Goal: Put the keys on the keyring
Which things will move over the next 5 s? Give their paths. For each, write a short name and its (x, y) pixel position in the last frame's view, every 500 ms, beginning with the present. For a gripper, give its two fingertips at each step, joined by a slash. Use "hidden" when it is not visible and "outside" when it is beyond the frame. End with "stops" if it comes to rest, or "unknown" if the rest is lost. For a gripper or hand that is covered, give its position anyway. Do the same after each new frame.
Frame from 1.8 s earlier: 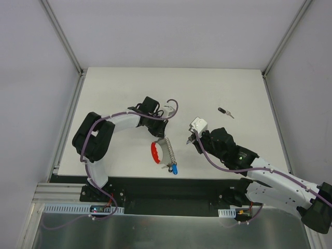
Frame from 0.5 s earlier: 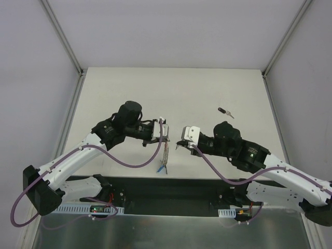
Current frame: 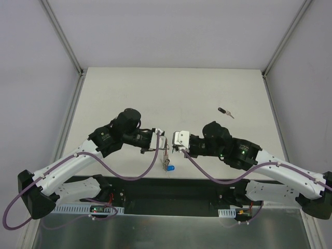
robot's left gripper: (167, 147)/(167, 148) (168, 148)/(167, 148) (168, 148)/(167, 148) (168, 148)/(167, 148) (167, 147)/(167, 147) (167, 147)/(167, 147) (167, 147)/(167, 147) (167, 146)/(166, 146) (166, 144)/(166, 145) (165, 142)/(165, 142) (166, 140)/(166, 141)

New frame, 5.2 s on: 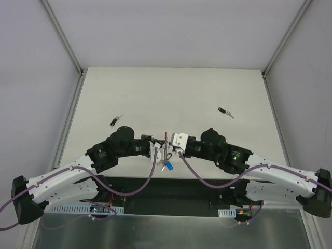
robot's right gripper: (169, 143)/(169, 143) (169, 143)/(169, 143) (169, 144)/(169, 144) (169, 145)/(169, 145) (167, 146)/(167, 146) (168, 147)/(168, 147) (167, 151)/(168, 143) (174, 147)/(176, 140) (172, 148)/(173, 143) (172, 147)/(172, 145) (172, 146)/(172, 146)

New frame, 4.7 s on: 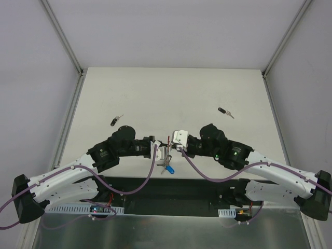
metal keyring holder with red handle: (168, 150) (168, 150) (167, 152) (167, 149) (166, 147) (166, 147) (167, 153) (167, 157) (167, 157) (167, 157) (171, 159)
key with blue tag: (172, 147) (172, 147) hidden hidden hidden hidden (159, 150) (153, 152) (148, 155) (148, 155) (153, 157)
robot's left gripper: (168, 144)/(168, 145) (169, 145)/(169, 145) (168, 145)/(168, 145) (169, 142)/(169, 142) (167, 138)/(167, 139) (167, 137)/(167, 137) (166, 130)/(168, 136) (161, 129)/(165, 137) (139, 129)/(151, 135) (140, 141)/(152, 144) (151, 150)/(162, 152)
robot's right gripper: (172, 147)/(172, 146) (172, 146)/(172, 146) (171, 148)/(171, 148) (172, 143)/(172, 143) (171, 142)/(171, 142) (169, 144)/(169, 144) (171, 142)/(171, 142) (172, 145)/(172, 145) (167, 150)/(170, 144) (168, 158)/(174, 148) (181, 146)/(189, 138)

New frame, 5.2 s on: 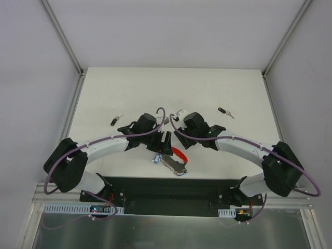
metal keyring holder with red handle: (174, 161) (176, 161) (177, 162) (177, 162) (182, 152) (180, 152) (177, 152) (175, 150) (174, 147) (174, 145) (171, 143)
key with blue tag: (156, 159) (158, 158) (157, 159) (157, 161) (158, 156) (162, 153) (166, 150) (171, 146) (177, 142) (183, 138) (183, 137)
robot's left gripper: (163, 150)/(173, 153) (156, 142)/(165, 144) (132, 138)/(143, 138) (126, 140)/(137, 139) (128, 141)/(140, 142) (145, 134)/(154, 141) (150, 130)/(157, 142) (164, 129)/(165, 147) (171, 138)/(169, 149) (173, 148)/(173, 148) (166, 137)/(166, 138)
robot's right gripper: (183, 142)/(192, 134) (177, 145)/(185, 138) (158, 156)/(162, 146) (159, 161)/(161, 153) (161, 155)/(161, 155) (166, 146)/(166, 146) (171, 145)/(171, 145) (174, 150)/(174, 149) (176, 151)/(176, 151) (177, 151)/(177, 147) (180, 142)/(187, 124)

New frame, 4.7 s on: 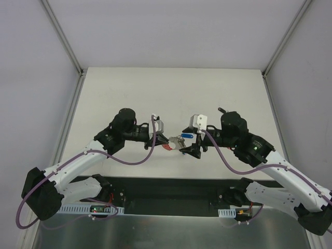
metal keyring holder with red handle: (173, 144) (170, 142) (167, 144) (167, 147) (167, 147) (167, 146) (169, 144) (173, 143) stops
key with blue tag: (186, 136) (180, 137) (169, 136) (166, 140) (170, 149) hidden hidden hidden hidden hidden hidden
robot's left gripper: (169, 140)/(169, 141) (164, 138)/(164, 139) (162, 140)/(163, 141) (162, 144)/(162, 145) (162, 147)/(162, 148) (165, 143)/(165, 144) (166, 138)/(165, 143) (165, 136)/(165, 150) (174, 134)/(175, 144) (175, 138)/(175, 141) (170, 140)/(171, 143)
robot's right gripper: (180, 149)/(182, 132) (177, 142)/(185, 125) (177, 133)/(187, 118) (181, 132)/(192, 120) (177, 151)/(181, 136) (175, 155)/(177, 143) (173, 147)/(173, 147) (178, 145)/(178, 144) (178, 145)/(179, 144) (179, 144)/(179, 143) (175, 147)/(176, 146)

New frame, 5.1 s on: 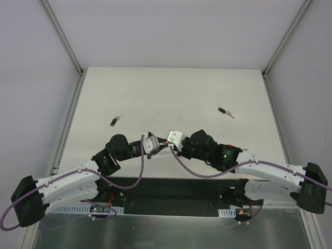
metal keyring holder with red handle: (173, 145) (169, 146) (168, 145) (167, 145) (166, 145) (165, 148) (165, 152) (165, 152) (165, 150) (165, 149) (167, 153)
robot's left gripper: (169, 139)/(169, 142) (164, 138)/(168, 143) (162, 136)/(168, 141) (166, 136)/(169, 140) (164, 136)/(166, 138) (165, 137)/(165, 137) (165, 138)/(166, 138) (166, 139)/(167, 140) (167, 139)/(167, 140) (164, 141)/(164, 141) (163, 135)/(167, 142)
robot's right gripper: (175, 146)/(175, 145) (176, 147)/(176, 146) (177, 146)/(178, 145) (177, 147)/(177, 147) (176, 146)/(176, 145) (173, 151)/(175, 146) (174, 149)/(180, 139) (169, 145)/(172, 138) (168, 141)/(169, 139) (169, 140)/(169, 140) (171, 141)/(171, 141)

